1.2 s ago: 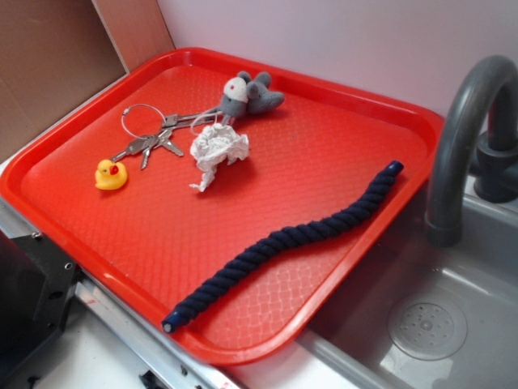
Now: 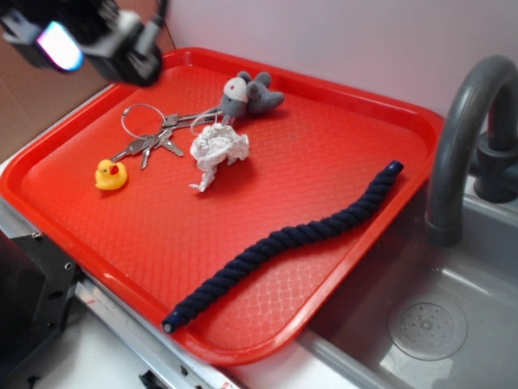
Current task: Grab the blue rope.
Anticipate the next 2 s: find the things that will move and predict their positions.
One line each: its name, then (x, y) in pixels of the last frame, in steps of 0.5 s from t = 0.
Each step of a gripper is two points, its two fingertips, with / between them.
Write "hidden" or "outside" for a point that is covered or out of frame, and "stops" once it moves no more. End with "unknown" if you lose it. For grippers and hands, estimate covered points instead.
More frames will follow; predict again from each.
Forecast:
robot's right gripper: (89, 74)/(148, 85) (177, 161)/(232, 182) (205, 232)/(255, 265) (215, 259)/(261, 299) (229, 264)/(267, 298)

